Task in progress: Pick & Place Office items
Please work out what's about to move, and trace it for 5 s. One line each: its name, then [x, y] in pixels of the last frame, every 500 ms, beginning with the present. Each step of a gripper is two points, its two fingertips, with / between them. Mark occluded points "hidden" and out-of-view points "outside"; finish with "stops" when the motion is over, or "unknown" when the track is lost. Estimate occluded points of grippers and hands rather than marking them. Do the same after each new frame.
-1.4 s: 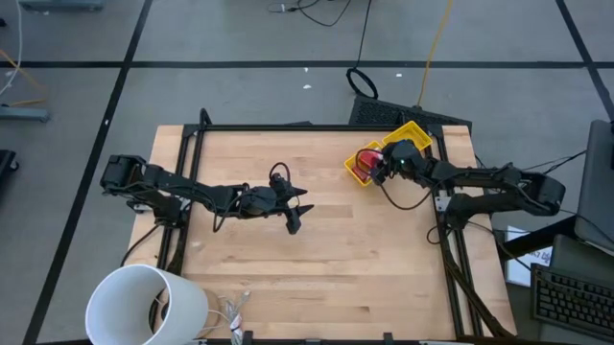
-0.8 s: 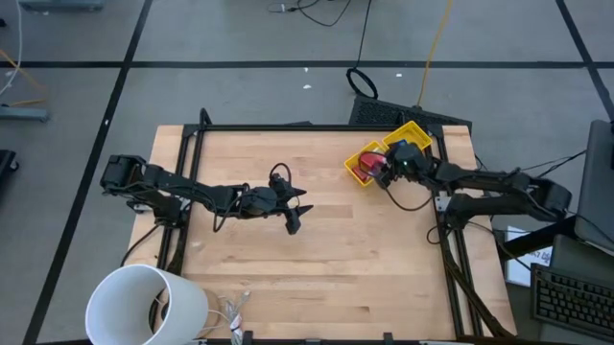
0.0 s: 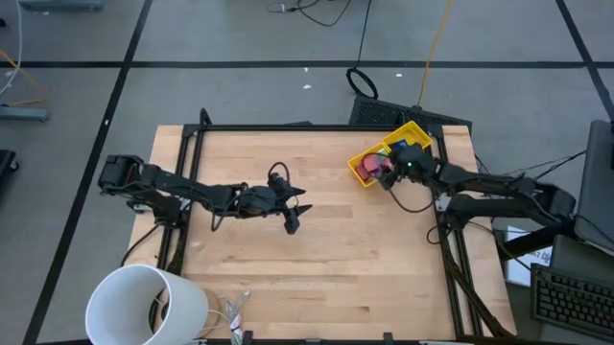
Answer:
robot's left gripper: [306, 192]/[313, 205] [279, 191]/[283, 205] [254, 194]/[253, 210] [244, 198]/[243, 214] stops
robot's right gripper: [381, 165]/[390, 156] [384, 161]/[391, 151] [409, 178]/[410, 164] [395, 182]/[397, 170] [386, 192]/[386, 180] [383, 199]/[384, 186] stops

